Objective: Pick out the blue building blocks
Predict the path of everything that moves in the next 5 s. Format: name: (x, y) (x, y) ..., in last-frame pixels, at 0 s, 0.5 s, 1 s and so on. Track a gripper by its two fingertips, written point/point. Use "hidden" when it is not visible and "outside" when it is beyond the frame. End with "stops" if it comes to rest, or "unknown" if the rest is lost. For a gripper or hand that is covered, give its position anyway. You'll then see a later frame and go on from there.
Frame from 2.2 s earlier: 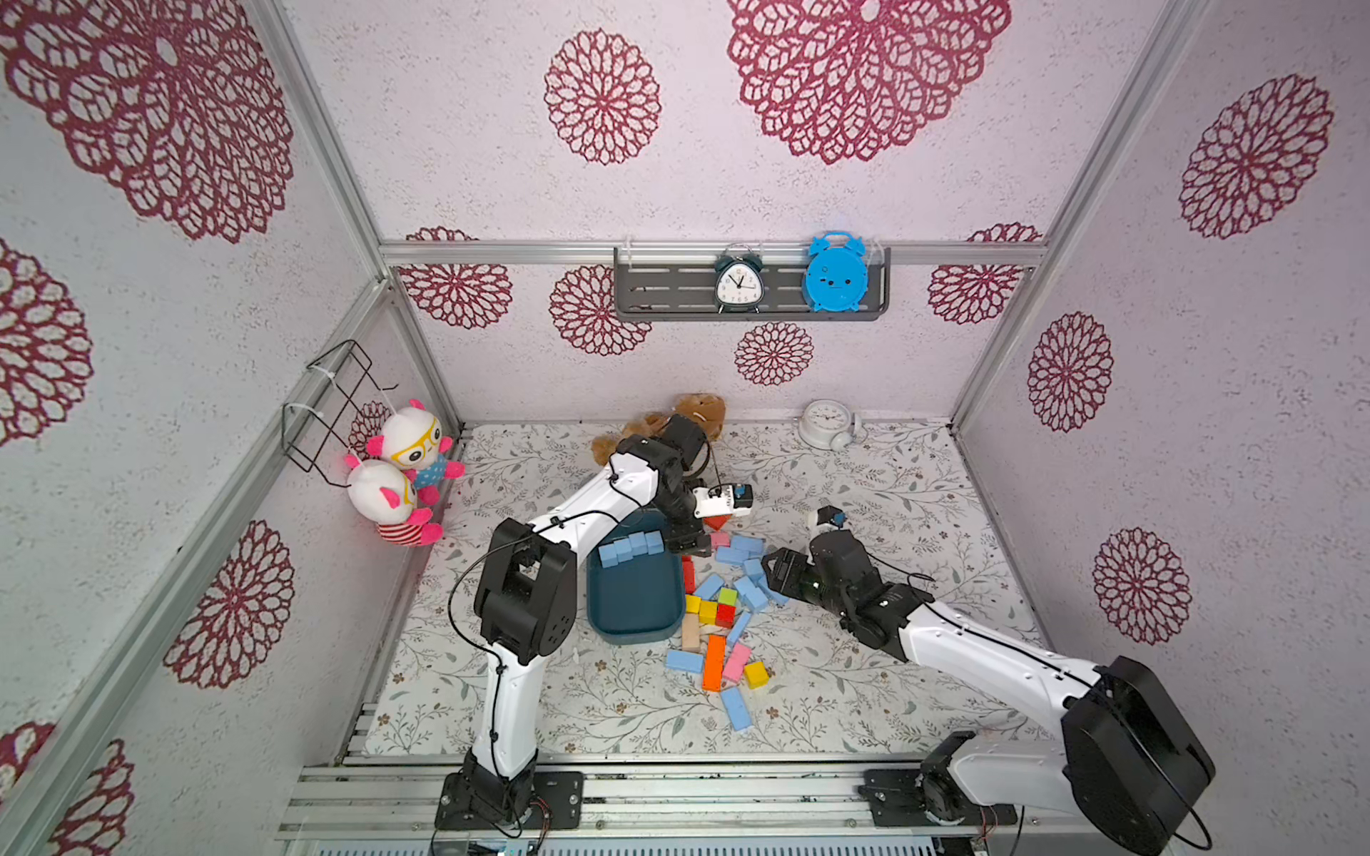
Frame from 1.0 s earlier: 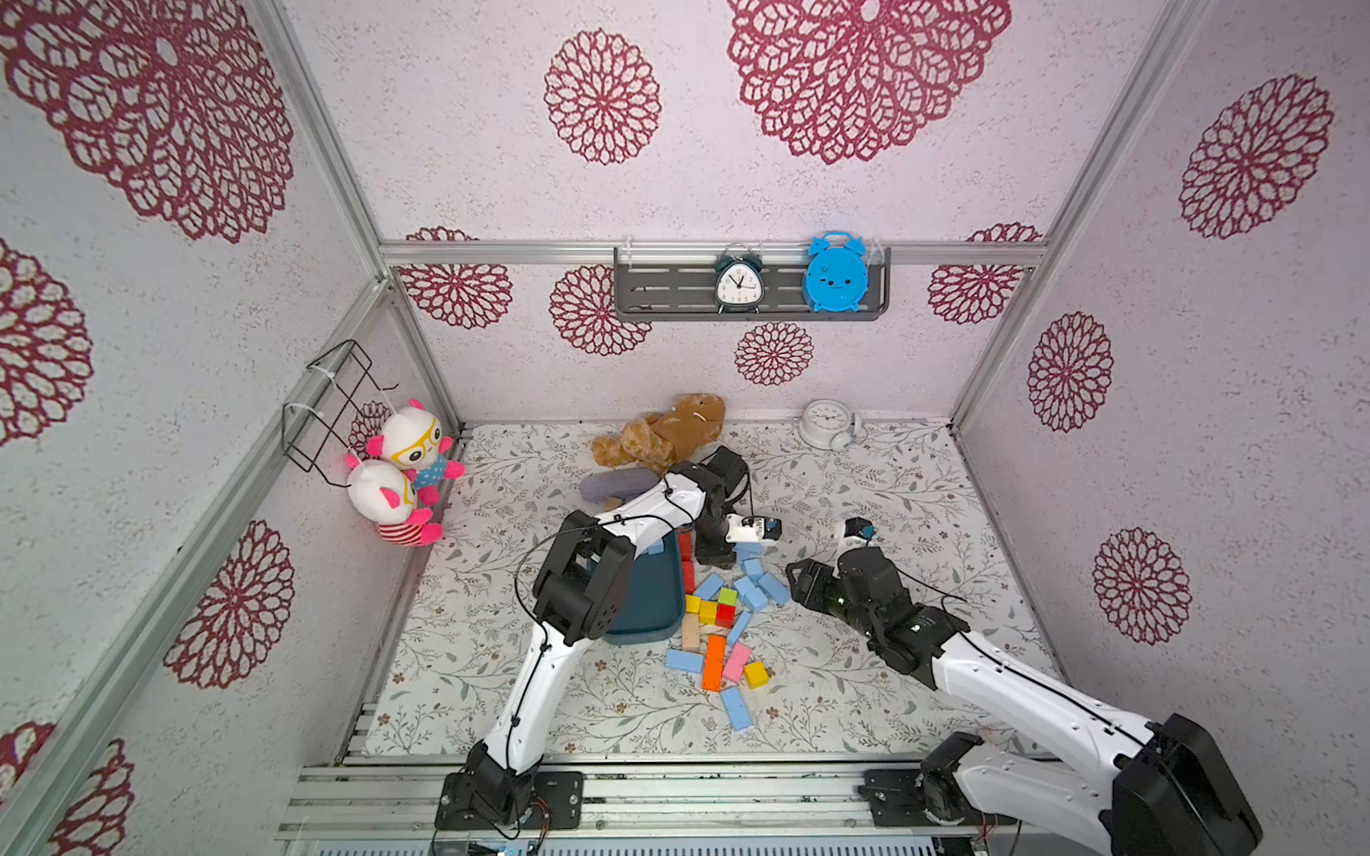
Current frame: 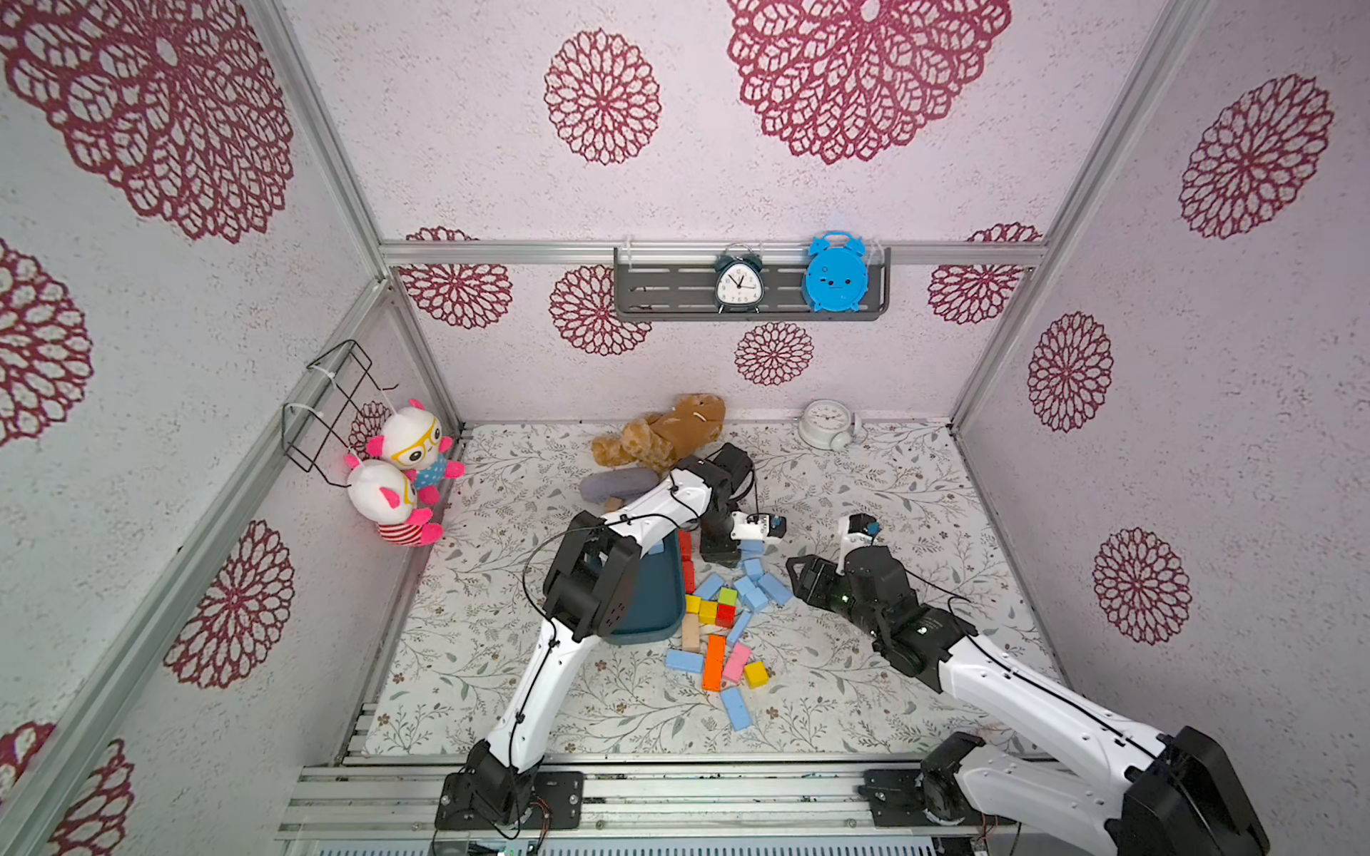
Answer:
light blue block: (741, 552) (741, 552) (741, 552) (736, 554) (734, 554) hidden (614, 556) (616, 564) (628, 565) stops
robot's left gripper: (732, 543)/(731, 567) (732, 545)/(731, 566) (733, 549)/(733, 570) (728, 552)/(729, 576) (730, 545)/(732, 567) (728, 544)/(729, 558) (659, 514)/(664, 527) (609, 548)/(617, 564) (611, 536)/(628, 559) (545, 527)/(579, 517) (571, 570)/(592, 546)
robot's right gripper: (788, 562)/(814, 571) (790, 561)/(816, 570) (799, 557)/(826, 567) (802, 558)/(829, 569) (802, 559)/(829, 569) (801, 560)/(829, 571) (792, 558)/(818, 568) (771, 551)/(796, 559) (755, 540)/(780, 548) (646, 534)/(675, 533) (626, 545)/(659, 541)

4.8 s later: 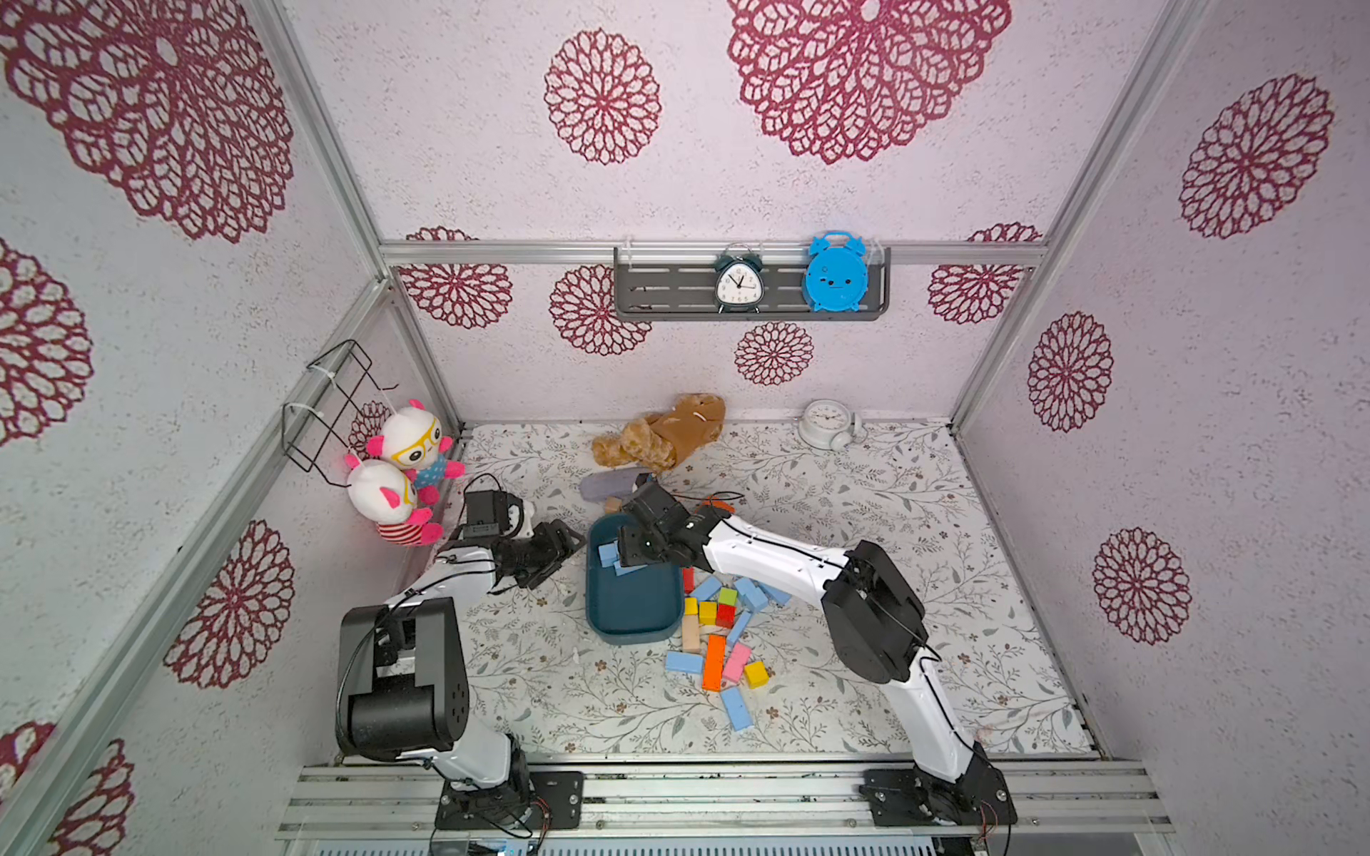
robot's left gripper: (559, 563)/(584, 541) (582, 564)/(600, 542) (582, 566)/(600, 544) (582, 566)/(600, 544) (582, 568)/(600, 546) (579, 563)/(599, 541) (582, 522)/(609, 508) (653, 499)/(684, 502) (718, 501)/(744, 517) (722, 516)/(742, 540) (733, 514)/(748, 541)
robot's right gripper: (620, 544)/(653, 540) (626, 545)/(658, 542) (618, 547)/(645, 547) (620, 552)/(650, 553) (614, 554)/(642, 556) (615, 555)/(644, 558) (660, 538)/(689, 540) (726, 567)/(756, 571) (767, 590)/(796, 598) (782, 589)/(812, 599) (791, 592)/(820, 604)

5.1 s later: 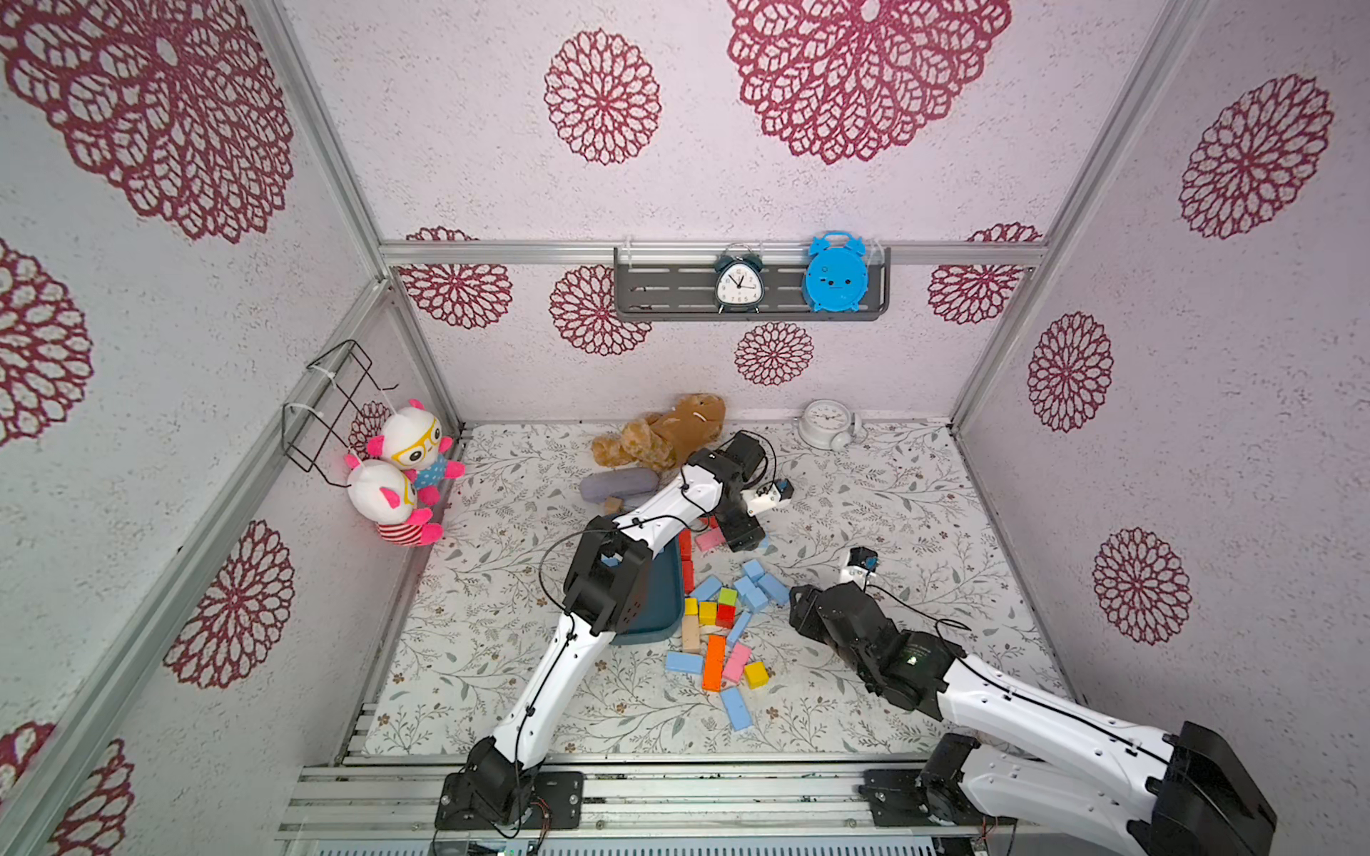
robot's left gripper: (739, 520)/(753, 547) (748, 526)/(756, 542) (740, 517)/(748, 529) (619, 520)/(632, 527) (652, 577)/(664, 584) (626, 581)/(638, 589) (613, 562)/(630, 577) (633, 561)/(647, 574) (624, 591)/(637, 605) (609, 580)/(626, 594) (623, 527)/(656, 538)
robot's right gripper: (792, 591)/(821, 603) (797, 589)/(825, 601) (784, 589)/(811, 600) (732, 563)/(758, 569) (722, 567)/(748, 572) (720, 562)/(747, 567) (719, 564)/(746, 569) (718, 566)/(744, 571) (717, 567)/(744, 573) (721, 570)/(748, 575) (731, 572)/(760, 577)

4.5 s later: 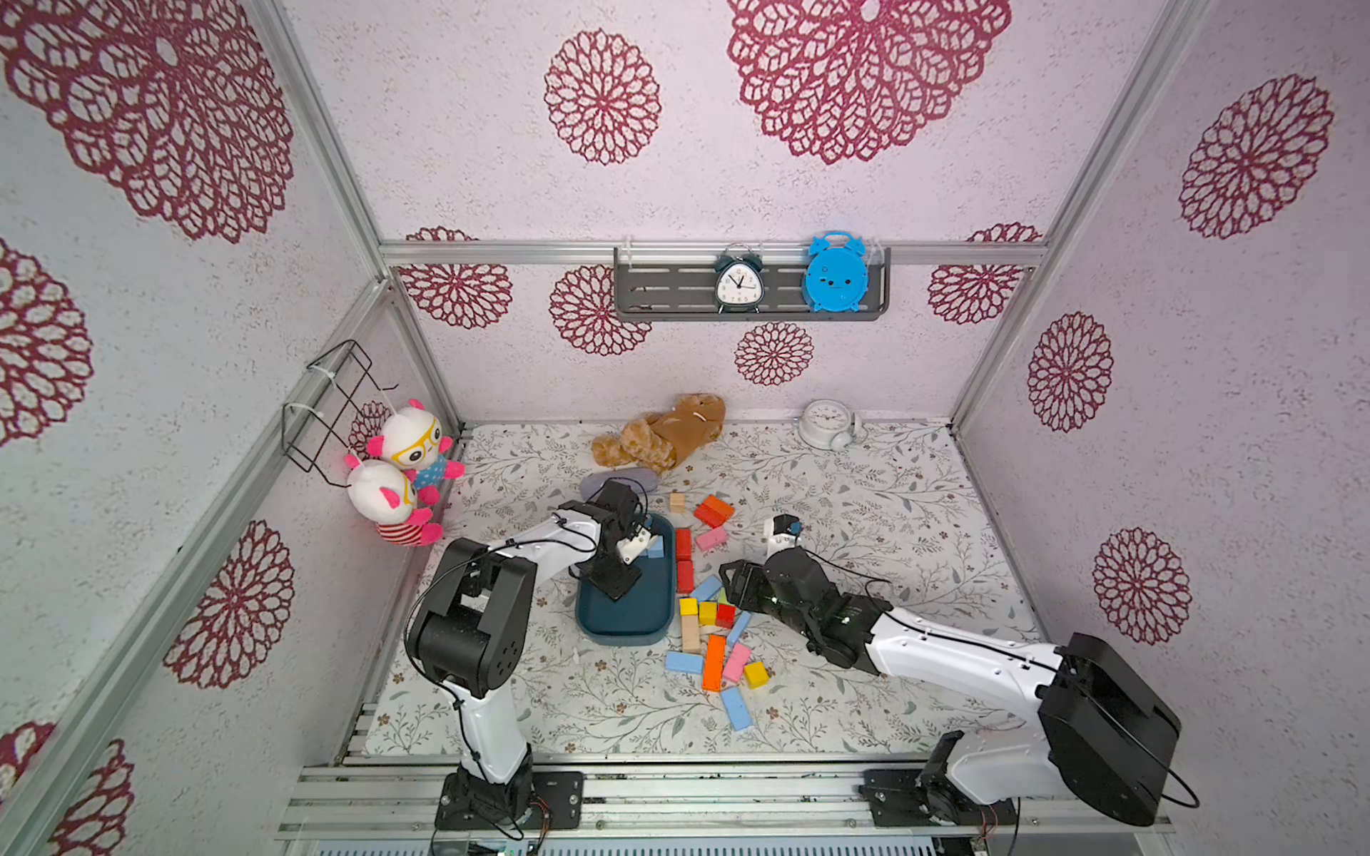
robot's left gripper: (609, 580)/(626, 595) (624, 531)/(657, 544) (543, 556)/(576, 532) (592, 599)/(616, 568) (581, 584)/(608, 555) (568, 577)/(597, 550) (557, 578)/(590, 550) (537, 577)/(570, 546) stops
robot's right gripper: (720, 569)/(747, 575) (731, 573)/(760, 578) (751, 570)/(783, 573) (758, 579)/(790, 577) (742, 562)/(772, 558) (745, 565)/(763, 562) (715, 541)/(732, 538) (626, 561)/(643, 559) (620, 578)/(636, 578) (605, 576)/(628, 577) (602, 581)/(623, 582)

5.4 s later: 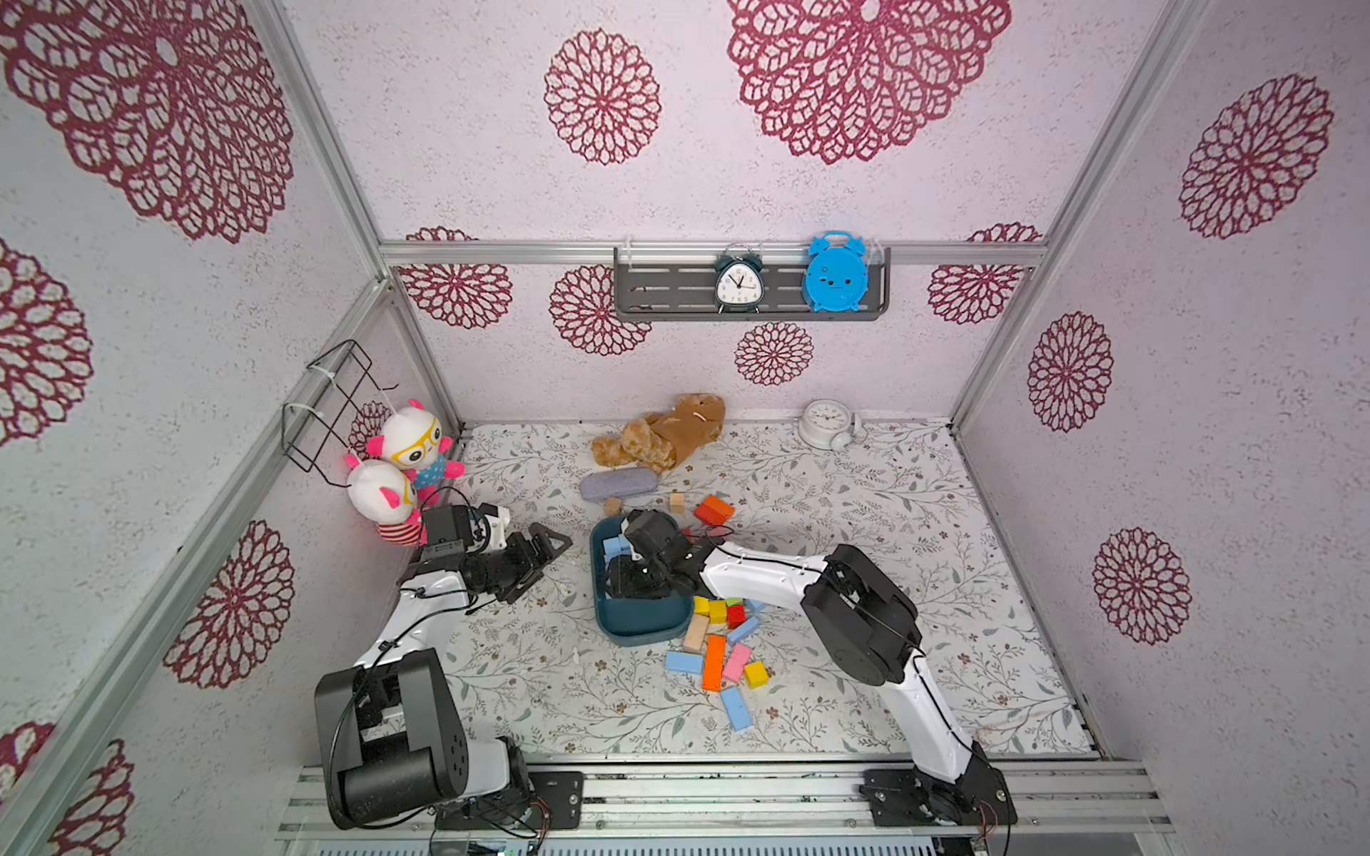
light blue block: (756, 597) (756, 597) hidden hidden hidden hidden hidden hidden hidden hidden (625, 586)
robot's left gripper: (541, 572)/(569, 542) (562, 566)/(590, 541) (603, 561)/(633, 548) (601, 564)/(632, 550) (597, 565)/(630, 552) (569, 565)/(605, 546) (550, 571)/(584, 544) (557, 572)/(589, 545) stops
robot's right gripper: (601, 582)/(625, 583) (619, 569)/(645, 570) (737, 591)/(766, 595) (747, 594)/(774, 592) (748, 594)/(765, 593) (707, 567)/(725, 564) (643, 563)/(660, 560) (630, 577)/(646, 575) (620, 576)/(646, 574) stops

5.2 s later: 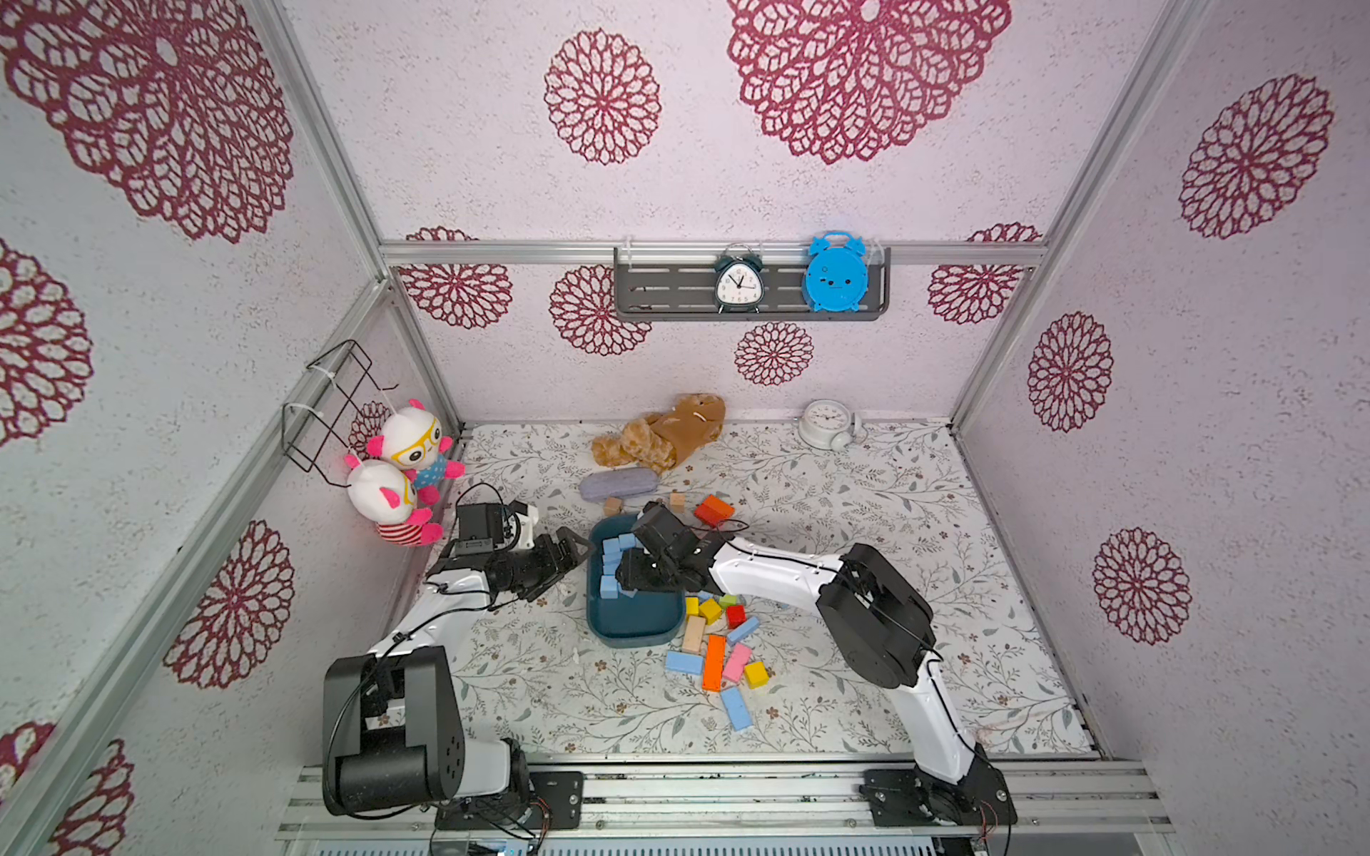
robot's left gripper: (563, 574)/(594, 548) (565, 574)/(597, 550) (566, 574)/(598, 549) (566, 574)/(598, 550) (565, 563)/(597, 542) (601, 520)/(637, 520) (688, 521)/(707, 554) (704, 548)/(713, 583) (731, 553)/(739, 587) (731, 571)/(735, 585) (670, 516)/(677, 530)
robot's right gripper: (617, 572)/(643, 574) (612, 569)/(637, 571) (643, 556)/(671, 559) (658, 570)/(685, 574) (650, 563)/(676, 567) (706, 561)/(732, 565) (764, 584)/(791, 591) (785, 593)/(810, 602) (787, 597)/(811, 606) (785, 596)/(809, 605) (760, 579)/(784, 585)

